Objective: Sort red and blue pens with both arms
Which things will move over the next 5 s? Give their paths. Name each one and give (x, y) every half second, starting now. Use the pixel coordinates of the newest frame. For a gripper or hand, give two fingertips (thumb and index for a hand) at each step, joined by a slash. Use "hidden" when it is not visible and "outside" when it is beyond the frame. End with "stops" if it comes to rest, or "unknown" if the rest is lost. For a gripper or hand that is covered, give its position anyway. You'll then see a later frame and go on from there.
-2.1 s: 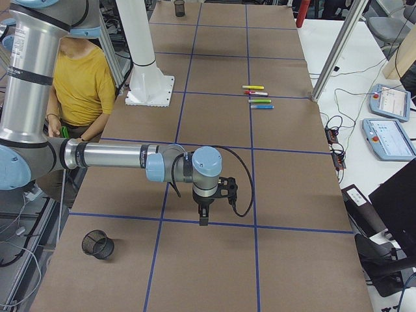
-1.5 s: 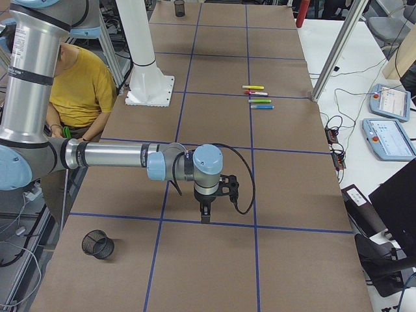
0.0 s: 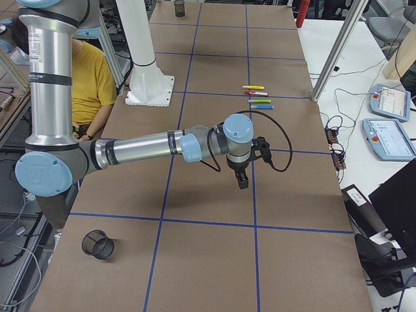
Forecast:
right gripper: (244, 189)/(243, 185) (250, 167)/(249, 164) (253, 148)/(253, 146) (252, 141)/(252, 138) stops
left gripper: outside outside (240, 21)/(240, 19) (242, 43)/(242, 41) (246, 61)/(246, 57) (249, 78)/(249, 74) (251, 90)/(251, 86) (248, 93)/(248, 89) stops
hand on the left: (77, 129)/(75, 135) (61, 96)/(61, 99) (49, 69)/(52, 70) (47, 60)/(52, 62) (46, 60)/(51, 61) (45, 59)/(50, 59) (46, 64)/(51, 64) (50, 76)/(56, 79) (50, 78)/(58, 83) (45, 66)/(57, 72) (42, 60)/(56, 66)

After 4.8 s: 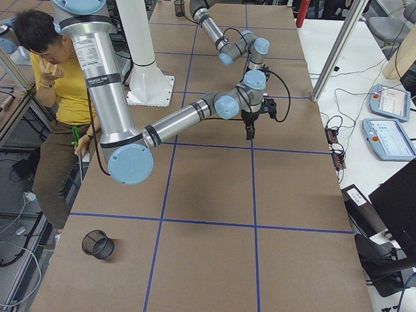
red and white pen: hidden hidden hidden hidden (237, 60) (228, 45) (222, 33) hidden hidden hidden hidden
left gripper: (246, 94)/(246, 92) (247, 92)/(247, 90) (244, 87)/(244, 85) (236, 74)/(236, 72) (228, 62)/(228, 59) (218, 43)/(218, 41) (211, 31)/(211, 29) outside outside outside outside

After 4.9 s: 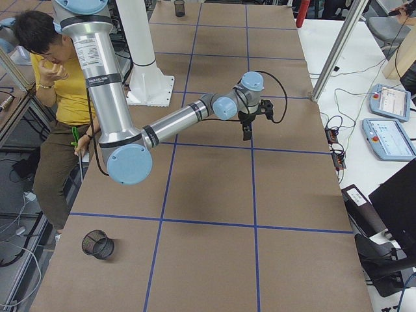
hand on the left: (42, 60)/(61, 66) (45, 61)/(58, 67) (49, 62)/(54, 69) (49, 63)/(53, 68) (49, 63)/(54, 68) (49, 63)/(54, 67) (59, 88)/(61, 95) (70, 114)/(68, 125) (76, 130)/(72, 142) (74, 131)/(72, 143) (72, 132)/(73, 143)

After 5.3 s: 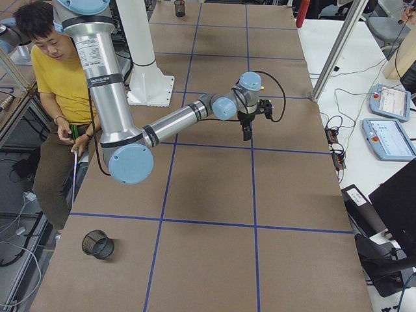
right gripper: (247, 140)/(247, 138) (247, 138)/(247, 135) (247, 135)/(247, 133) (247, 130)/(247, 128) (250, 116)/(250, 113) (253, 102)/(253, 99) (253, 106)/(253, 101) (254, 111)/(253, 105) (252, 108)/(252, 103) stops

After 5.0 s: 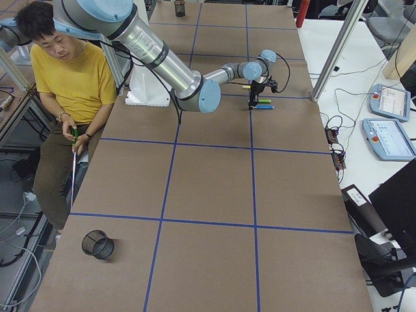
right gripper: (250, 110)/(250, 105) (250, 110)/(250, 106) (250, 109)/(250, 106) (250, 108)/(250, 105) (250, 107)/(250, 104) (250, 105)/(250, 103) (254, 108)/(252, 104) (258, 110)/(254, 105) stops
hand on the left: (75, 129)/(74, 138) (72, 130)/(73, 139) (70, 130)/(72, 140) (69, 130)/(72, 139) (68, 130)/(72, 137) stops

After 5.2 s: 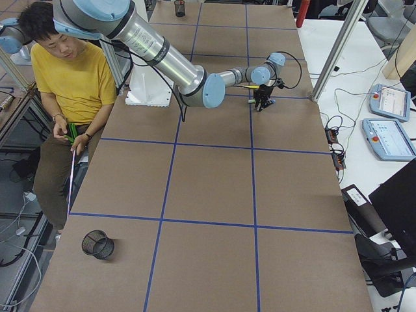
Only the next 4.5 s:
blue pen: (266, 106) (266, 104) (267, 103) (265, 103) (261, 105) (252, 112) (239, 122) (225, 132) (190, 157) (157, 181)
right gripper: (259, 111)/(255, 107) (260, 110)/(256, 107) (260, 109)/(258, 106) (258, 109)/(256, 107) (254, 111)/(251, 109) (244, 117)/(241, 115) (229, 127)/(226, 124) (214, 137)/(211, 134) (176, 163)/(173, 159) (140, 188)/(136, 183)
hand on the left: (66, 133)/(68, 138) (66, 132)/(67, 138) (66, 132)/(67, 137) (66, 132)/(67, 137) (66, 132)/(67, 137) (68, 131)/(68, 136) (71, 129)/(71, 134) (73, 127)/(74, 132) (69, 125)/(69, 131) (64, 123)/(64, 130)

